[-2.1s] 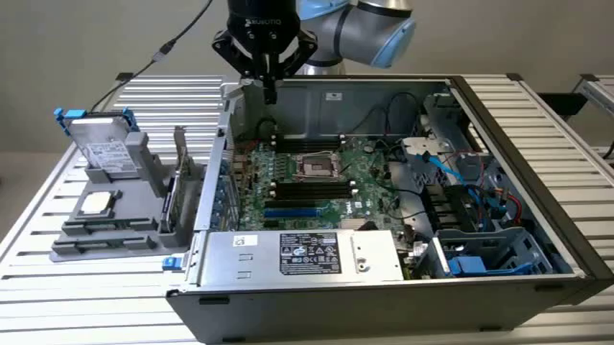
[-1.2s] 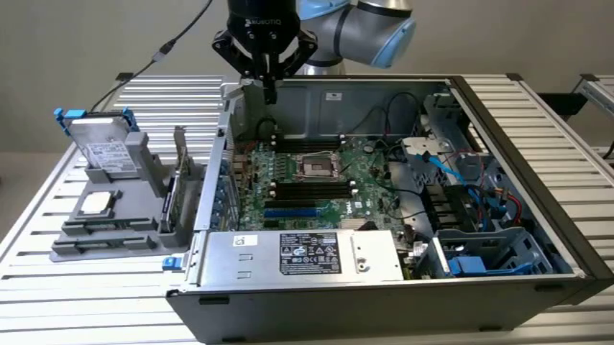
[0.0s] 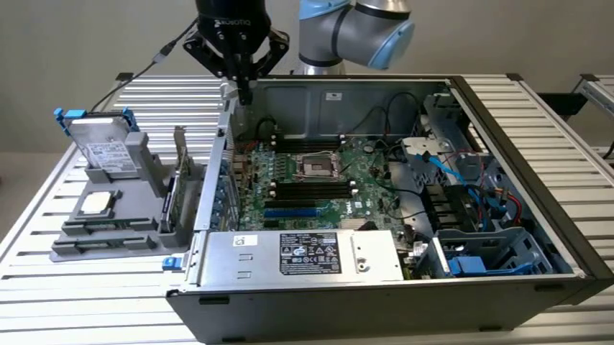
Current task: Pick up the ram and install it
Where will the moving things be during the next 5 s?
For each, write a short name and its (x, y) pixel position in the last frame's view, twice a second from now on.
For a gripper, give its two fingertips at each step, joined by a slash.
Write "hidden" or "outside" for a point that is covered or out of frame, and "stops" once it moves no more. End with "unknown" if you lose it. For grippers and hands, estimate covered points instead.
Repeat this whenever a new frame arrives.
gripper: (246, 100)/(246, 100) (230, 101)/(230, 101) (214, 102)/(214, 102) (198, 104)/(198, 104) (183, 106)/(183, 106) (167, 108)/(167, 108) (151, 110)/(151, 110) (136, 111)/(136, 111) (119, 114)/(119, 114) (104, 118)/(104, 118) (94, 128)/(94, 128)

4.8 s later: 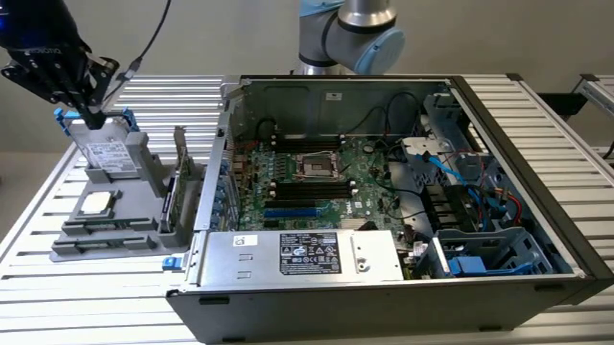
gripper: (98, 124)/(98, 124) (90, 134)/(90, 134) (84, 143)/(84, 143) (76, 150)/(76, 150) (69, 155)/(69, 155) stops

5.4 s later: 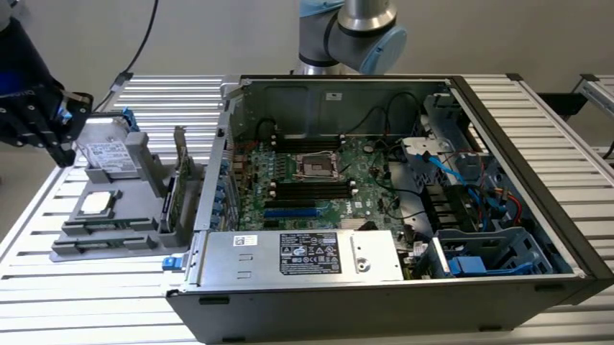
gripper: (68, 160)/(68, 160) (68, 161)/(68, 161) (68, 163)/(68, 163) (69, 165)/(69, 165) (69, 168)/(69, 168) (70, 171)/(70, 171) (71, 173)/(71, 173) (72, 176)/(72, 176) (73, 179)/(73, 179) (74, 182)/(74, 182) (76, 185)/(75, 185)

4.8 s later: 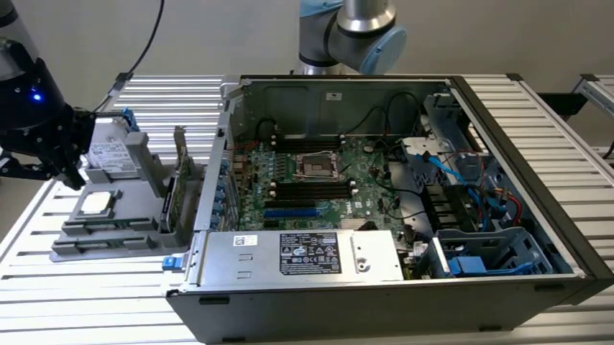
gripper: (75, 184)/(75, 184) (76, 186)/(76, 186) (77, 188)/(77, 189) (78, 190)/(78, 190) (79, 192)/(79, 192) (79, 192)/(79, 192) (82, 188)/(76, 197) (85, 188)/(76, 203) (87, 192)/(78, 207) (90, 197)/(81, 211) (92, 201)/(84, 216)

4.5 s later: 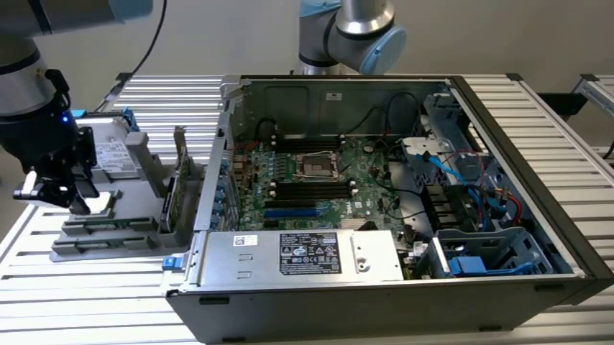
gripper: (90, 197)/(81, 211) (92, 201)/(84, 216) (93, 208)/(85, 222) (93, 216)/(86, 231) (94, 222)/(88, 237) (96, 227)/(91, 241) (100, 230)/(95, 245) (106, 233)/(102, 247) (110, 235)/(106, 250) stops

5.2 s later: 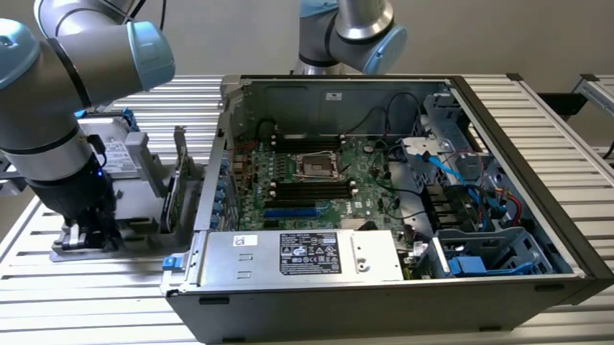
green RAM stick: (104, 245) (104, 246) (104, 246) (104, 246) (104, 246) (104, 246) (104, 244) (103, 242) (102, 239) (100, 236) (99, 233)
gripper: (112, 237)/(108, 251) (111, 243)/(110, 246) (111, 243)/(110, 245) (111, 243)/(110, 245) (111, 243)/(110, 245) (111, 242)/(111, 244) (111, 241)/(111, 243) (111, 238)/(110, 240) (110, 236)/(109, 238) (108, 233)/(108, 235) (106, 230)/(105, 231)

